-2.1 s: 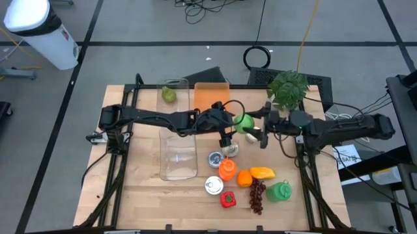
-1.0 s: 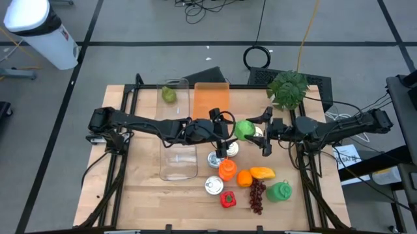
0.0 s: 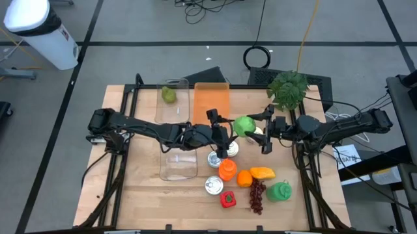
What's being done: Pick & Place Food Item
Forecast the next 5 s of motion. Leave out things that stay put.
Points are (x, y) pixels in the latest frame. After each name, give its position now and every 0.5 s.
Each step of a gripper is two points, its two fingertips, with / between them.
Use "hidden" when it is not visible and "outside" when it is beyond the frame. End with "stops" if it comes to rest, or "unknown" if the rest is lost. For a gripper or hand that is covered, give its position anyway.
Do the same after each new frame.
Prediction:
green apple: (244, 126) (247, 124) (248, 124) (244, 124) (244, 124) (244, 124) (243, 125) (243, 125) (242, 123) (235, 119) (218, 108)
robot's left gripper: (234, 119)/(238, 134) (222, 109)/(227, 124) (228, 119)/(230, 134) (233, 119)/(236, 135) (233, 123)/(235, 135) (234, 127)/(235, 132) (234, 125)/(235, 131) (234, 124)/(235, 130) (234, 124)/(234, 129) (233, 122)/(233, 122) (225, 113)/(225, 114)

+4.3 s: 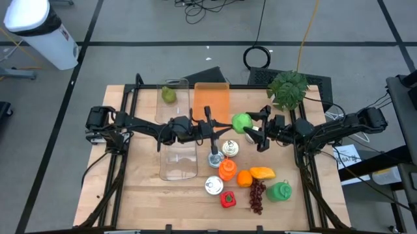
green apple: (242, 123) (225, 112) (207, 102) (190, 91) (186, 93) (183, 95) (183, 96) stops
robot's left gripper: (234, 125)/(234, 126) (230, 117)/(230, 118) (211, 106)/(211, 107) (186, 92)/(187, 92) (177, 86)/(177, 86) (179, 92)/(179, 92) (182, 95)/(182, 95) (180, 92)/(183, 93) (177, 82)/(183, 86) (184, 95)/(189, 101) (186, 105)/(190, 110)
robot's right gripper: (242, 127)/(244, 115) (242, 129)/(245, 113) (242, 129)/(245, 113) (242, 129)/(245, 113) (242, 129)/(245, 113) (242, 129)/(245, 113) (242, 129)/(245, 113) (242, 129)/(245, 113) (241, 132)/(243, 116) (240, 170)/(239, 155) (253, 196)/(249, 179)

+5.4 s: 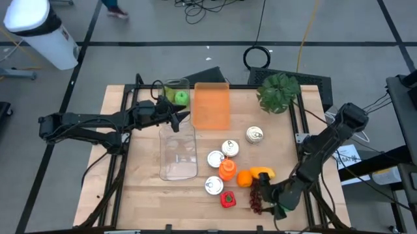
yellow mango: (262, 173) (262, 170) (262, 168) (260, 168) (260, 167) (259, 165) (257, 163) (256, 161) (264, 132) (265, 121) (255, 136)
green bottle: (281, 198) (282, 184) (280, 169) (269, 153) (270, 148) stops
leafy potted plant: (278, 93) (280, 92) (282, 90) (283, 90) (281, 91) (283, 91) (285, 91) stops
robot's left gripper: (187, 106)/(191, 112) (187, 107)/(191, 112) (187, 107)/(191, 112) (187, 107)/(191, 112) (187, 107)/(191, 112) (187, 106)/(191, 112) (187, 107)/(191, 111) (187, 106)/(191, 111) (188, 108)/(192, 113) (202, 115)/(204, 122) (226, 124)/(229, 135)
robot's right gripper: (259, 205)/(254, 190) (256, 193)/(252, 179) (259, 173)/(259, 160) (262, 170)/(264, 158) (264, 173)/(266, 161) (266, 172)/(268, 165) (262, 178)/(261, 169) (259, 166)/(258, 156) (268, 127)/(272, 119) (265, 125)/(270, 118) (255, 143)/(257, 135)

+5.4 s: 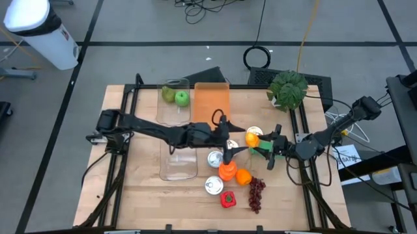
yellow mango: (252, 140) (249, 141) (243, 139) (215, 124) (173, 108) (163, 105) (165, 108) (169, 114) (171, 117) stops
robot's left gripper: (246, 130)/(248, 147) (248, 130)/(251, 146) (248, 135)/(249, 143) (216, 113)/(220, 120) (168, 104)/(175, 107) (162, 101)/(168, 102) (159, 100)/(167, 101) (156, 101)/(170, 102) (163, 99)/(175, 103) stops
robot's right gripper: (252, 146)/(254, 137) (248, 149)/(250, 140) (248, 150)/(250, 140) (254, 155)/(254, 143) (254, 156)/(255, 144) (254, 156)/(255, 143) (254, 156)/(255, 143) (254, 156)/(255, 143) (254, 159)/(254, 146) (266, 163)/(265, 149) (274, 159)/(276, 148)

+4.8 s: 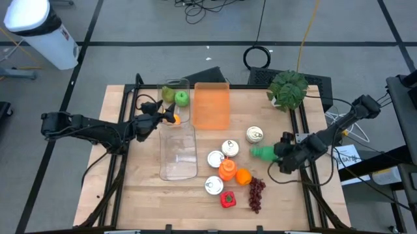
green bottle: (270, 153) (266, 158) (264, 162) (262, 166) (260, 167) (255, 158) (248, 147) (247, 148) (246, 149) (243, 146) (241, 144)
orange fruit: (243, 177) (243, 177) (242, 180) (240, 184) (239, 187) stops
robot's left gripper: (164, 100)/(176, 103) (166, 101)/(177, 105) (175, 103)/(184, 110) (175, 103)/(183, 109) (175, 103)/(183, 109) (182, 108)/(187, 117) (202, 121)/(205, 137) (236, 135)/(238, 154) (239, 137)/(240, 157) (239, 135)/(241, 154) (239, 137)/(240, 149)
robot's right gripper: (274, 159)/(276, 147) (274, 161)/(277, 151) (267, 166)/(268, 158) (267, 176)/(265, 163) (267, 170)/(267, 158) (258, 163)/(257, 153) (247, 153)/(249, 141) (246, 153)/(248, 142) (244, 154)/(246, 143) stops

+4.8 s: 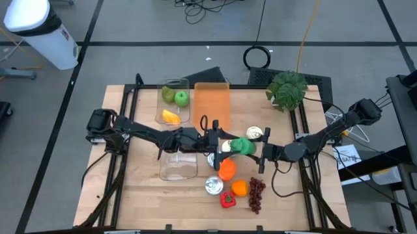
green bottle: (243, 146) (239, 142) (219, 106) (207, 87) stops
robot's left gripper: (239, 137)/(240, 150) (233, 130)/(235, 141) (215, 90)/(222, 98) (202, 73)/(209, 77) (201, 76)/(209, 80) (200, 75)/(212, 82) (201, 69)/(212, 78) (204, 73)/(214, 83) (205, 74)/(215, 85) (209, 83)/(219, 93) (217, 123)/(220, 139)
robot's right gripper: (242, 152)/(244, 141) (243, 152)/(245, 138) (246, 155)/(248, 139) (246, 155)/(248, 139) (246, 155)/(248, 139) (246, 156)/(248, 140) (238, 171)/(237, 156) (228, 174)/(227, 159) (227, 173)/(226, 158) (227, 169)/(226, 161) (227, 168)/(226, 162)

